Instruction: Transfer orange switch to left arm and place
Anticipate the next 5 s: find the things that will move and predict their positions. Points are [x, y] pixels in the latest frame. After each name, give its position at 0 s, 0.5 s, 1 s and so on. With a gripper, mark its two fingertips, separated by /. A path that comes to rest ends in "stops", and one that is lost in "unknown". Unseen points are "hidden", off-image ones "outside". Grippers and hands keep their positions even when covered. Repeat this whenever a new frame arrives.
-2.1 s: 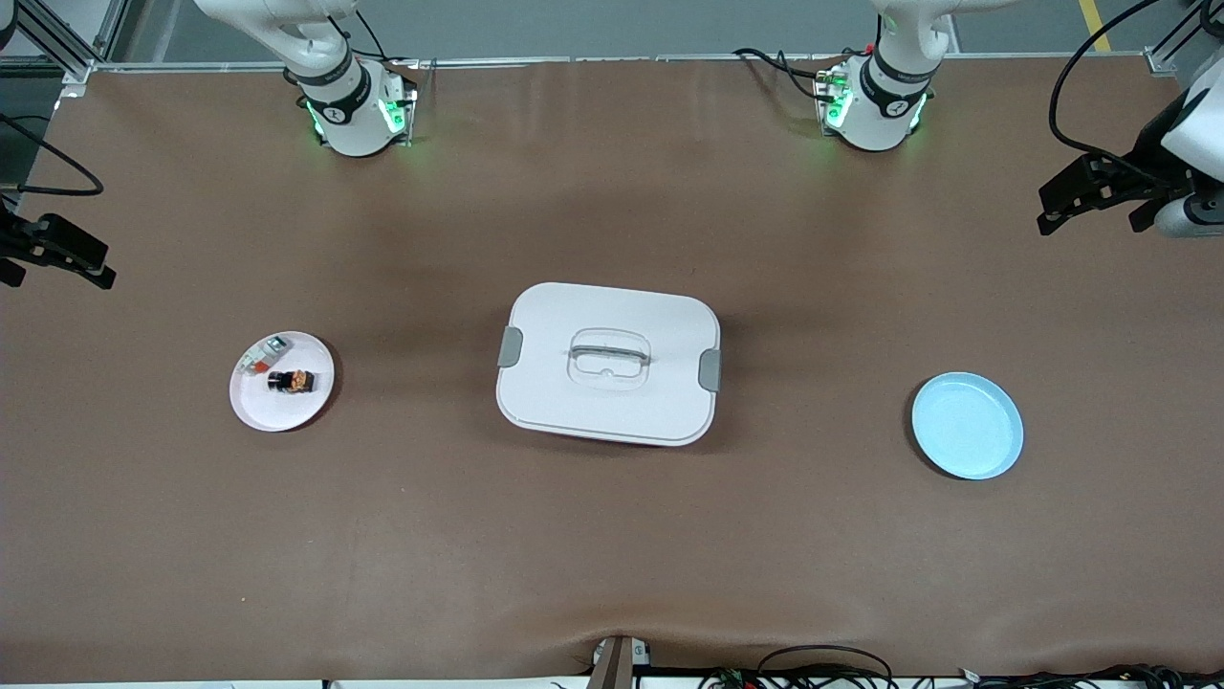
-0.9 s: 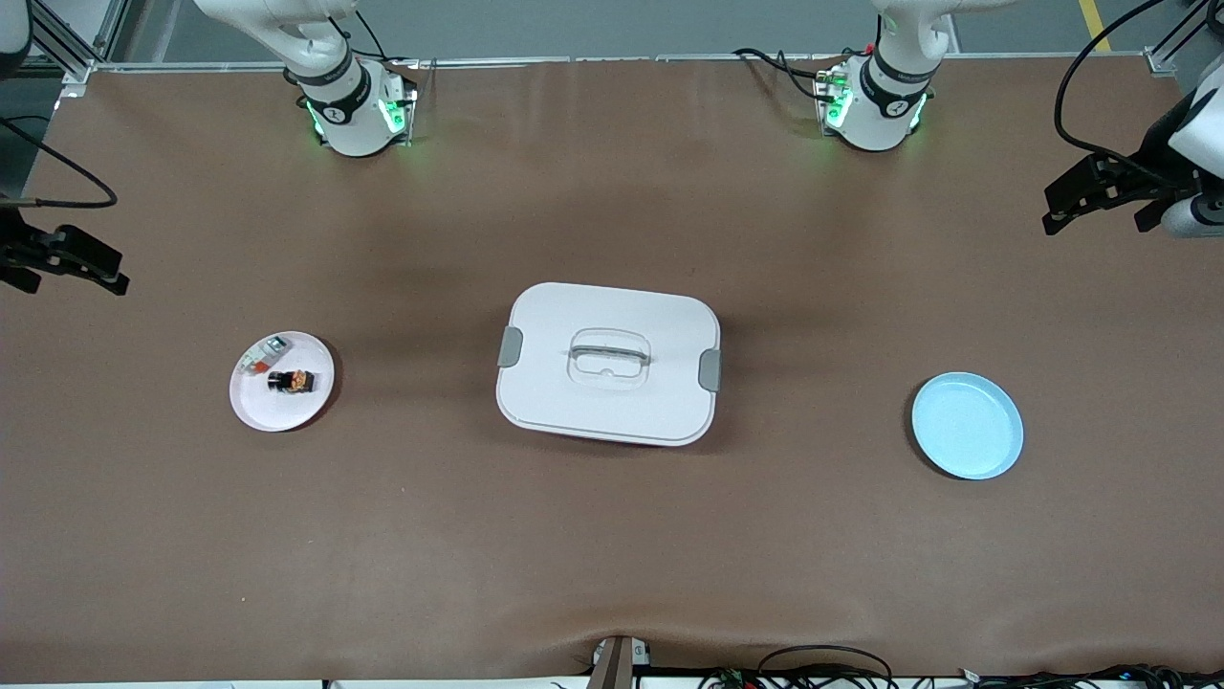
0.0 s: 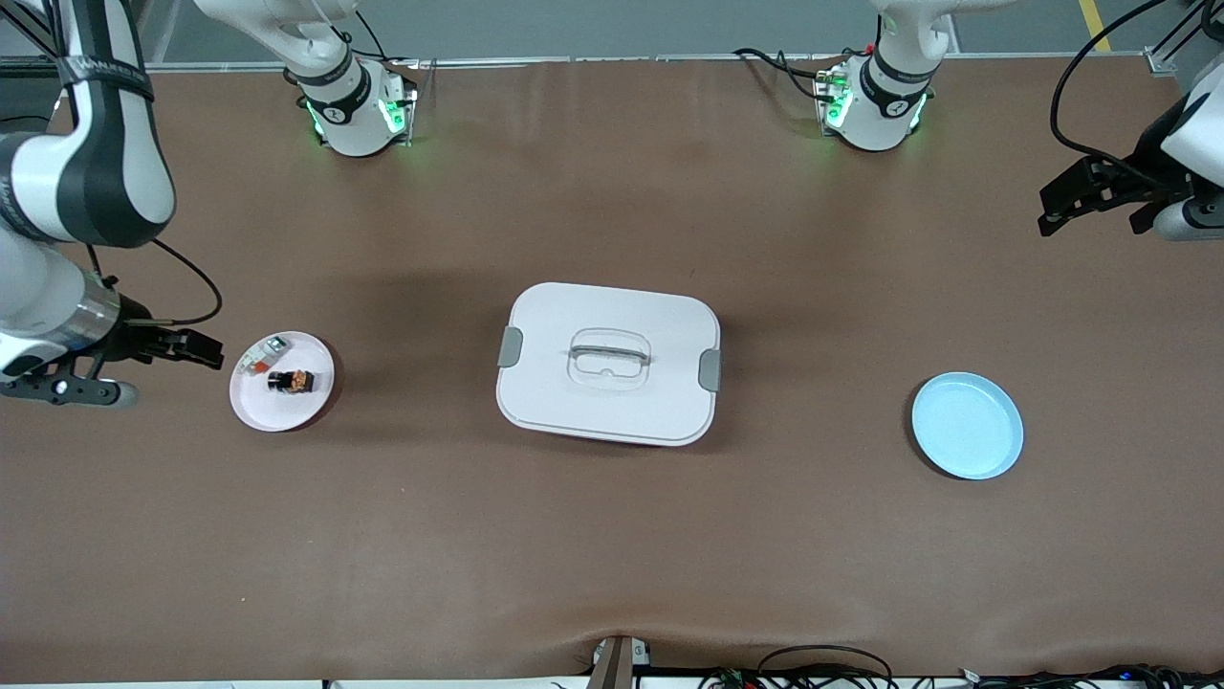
black and orange switch: [291, 381] [291, 381] [291, 381] [291, 381] [291, 381] [291, 381] [292, 380] [294, 379] [287, 366] [271, 338] [339, 284]
robot's left gripper: [1044, 230]/[1128, 228] [1041, 232]/[1125, 230] [1041, 232]/[1125, 230] [1042, 232]/[1125, 230] [1019, 228]/[1098, 231] [972, 227]/[1043, 237] [921, 245]/[989, 260] [897, 266]/[962, 281] [877, 271]/[942, 288] [868, 269]/[933, 287] [816, 262]/[875, 288]
robot's right gripper: [152, 358]/[216, 363] [190, 380]/[249, 386] [221, 386]/[276, 391] [235, 390]/[287, 392] [249, 389]/[299, 390] [262, 382]/[310, 381] [266, 378]/[313, 376] [273, 380]/[309, 379] [268, 377]/[306, 375] [238, 341]/[282, 340] [301, 275]/[351, 286]

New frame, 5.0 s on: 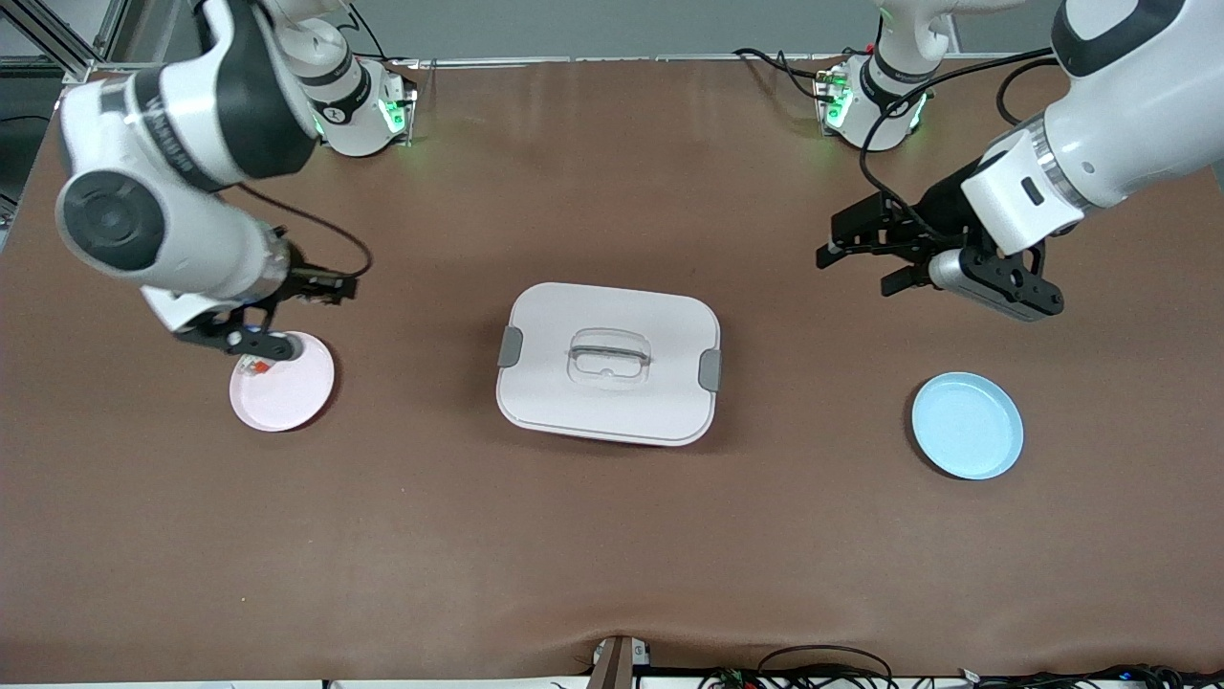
black and orange switch: [335, 285] [471, 245] [551, 243] [628, 251] [665, 255] [674, 255] [675, 255] stops
robot's left gripper: [818, 262]/[877, 288] [795, 265]/[851, 293] [814, 269]/[869, 299] [801, 260]/[852, 290] [770, 218]/[819, 252] [715, 207]/[763, 243] [685, 216]/[730, 251] [665, 242]/[704, 271] [653, 258]/[679, 275] [650, 261]/[667, 271] [658, 266]/[676, 276]
robot's right gripper: [296, 277]/[346, 287] [445, 222]/[487, 246] [542, 218]/[572, 254] [633, 224]/[653, 267] [669, 227]/[685, 272] [676, 227]/[693, 273] stops

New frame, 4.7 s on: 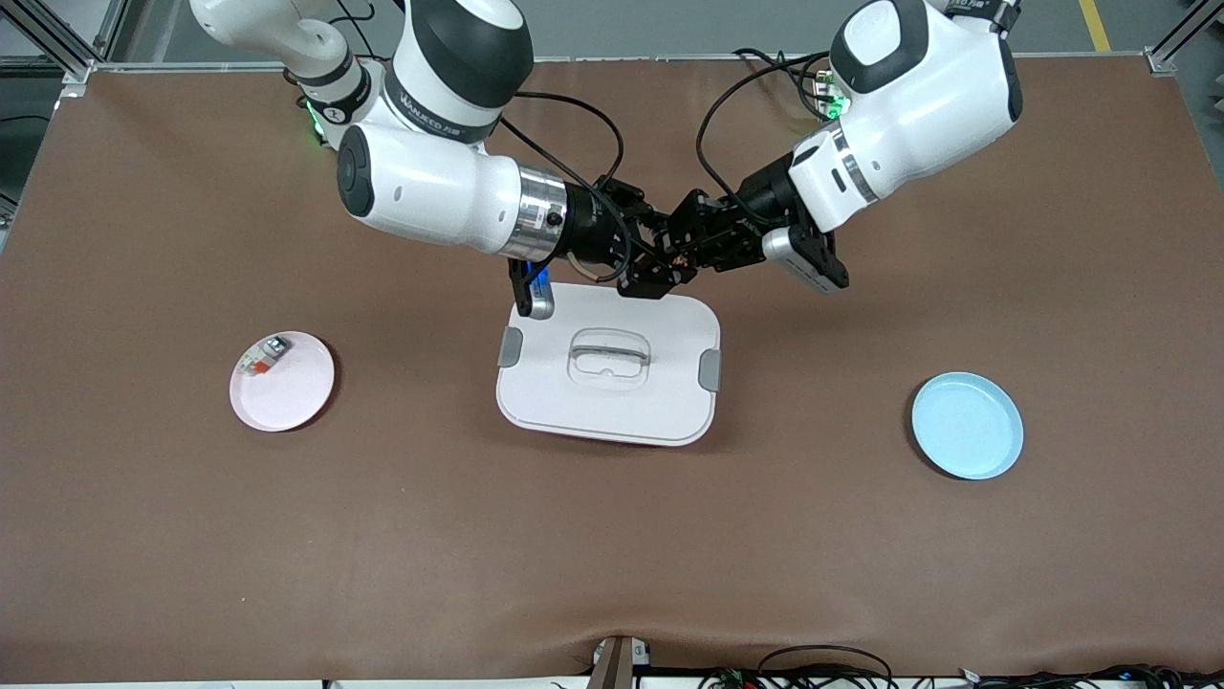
black and orange switch: [675, 255] [689, 262] [754, 299] [792, 306] [850, 314] [905, 316] [949, 320] [958, 329] [976, 347] [1002, 378] [994, 404]
robot's left gripper: [650, 261]/[667, 271] [668, 273]/[688, 283] [737, 310]/[758, 320] [776, 311]/[799, 321] [840, 315]/[865, 327] [915, 314]/[938, 328] [942, 319]/[964, 334] [945, 322]/[965, 338] [970, 338]/[986, 355] [996, 371]/[1010, 389] [996, 400]/[1007, 418]
robot's right gripper: [676, 228]/[692, 273] [688, 236]/[705, 283] [665, 233]/[685, 295] [566, 253]/[589, 317] [476, 259]/[512, 309] [374, 282]/[417, 315] [279, 305]/[332, 322] [229, 324]/[289, 331] [152, 315]/[217, 316] [101, 278]/[176, 277] [77, 269]/[156, 268]

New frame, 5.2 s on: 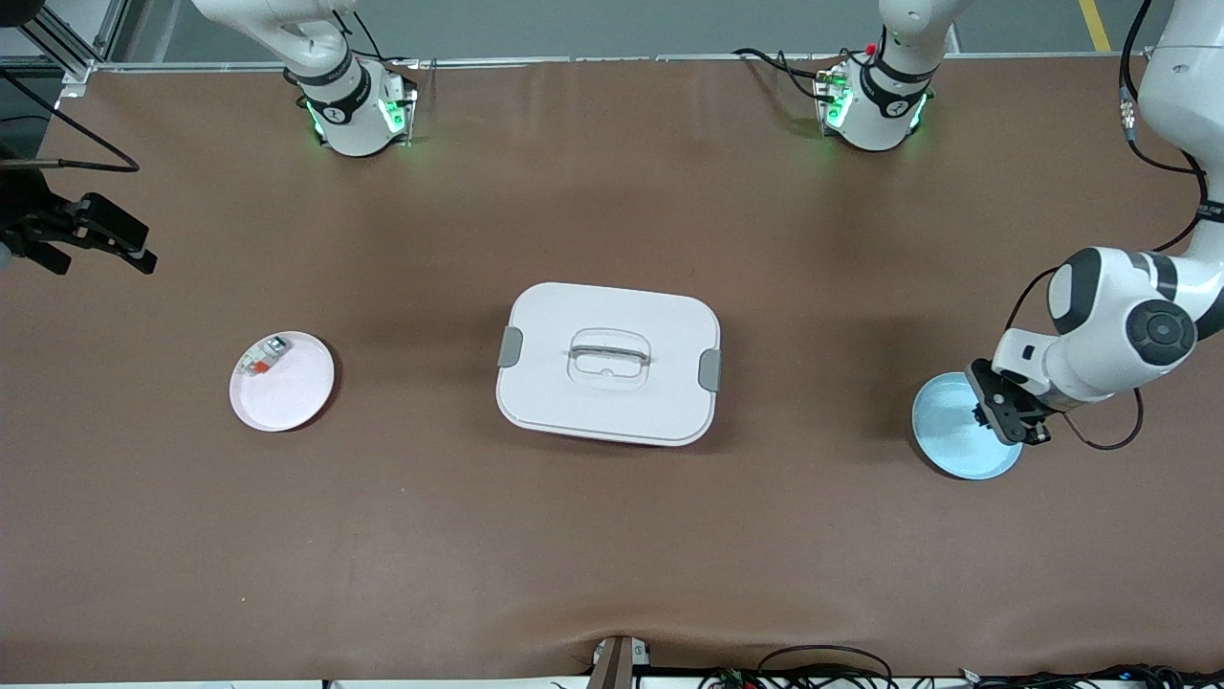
robot's left gripper: [984, 407]/[993, 426] [970, 415]/[977, 433] [968, 417]/[975, 435] [963, 419]/[969, 437] [965, 412]/[978, 450] [994, 410]/[1025, 463] [1012, 404]/[1067, 451] [1021, 368]/[1096, 393] [1016, 356]/[1096, 374] [1022, 346]/[1105, 364] [1027, 342]/[1111, 360]
robot's right gripper: [71, 267]/[150, 267] [71, 269]/[151, 268] [65, 269]/[144, 269] [50, 268]/[129, 270] [49, 267]/[130, 269] [19, 262]/[104, 265] [36, 271]/[118, 274] stops

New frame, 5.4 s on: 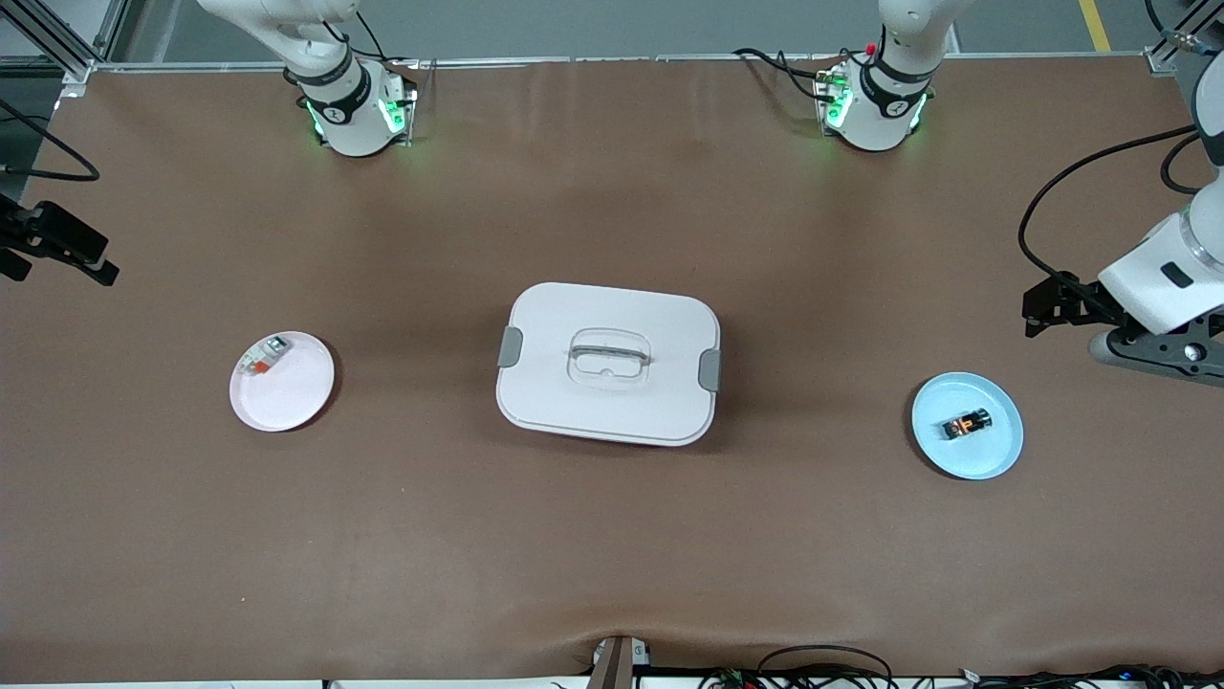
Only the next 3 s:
robot's left gripper: [1032, 331]/[1118, 348] [1055, 282]/[1144, 291] [1054, 235]/[1142, 240] [1062, 209]/[1146, 209] [1044, 210]/[1127, 208] [1050, 209]/[1133, 208] [1057, 208]/[1142, 207]

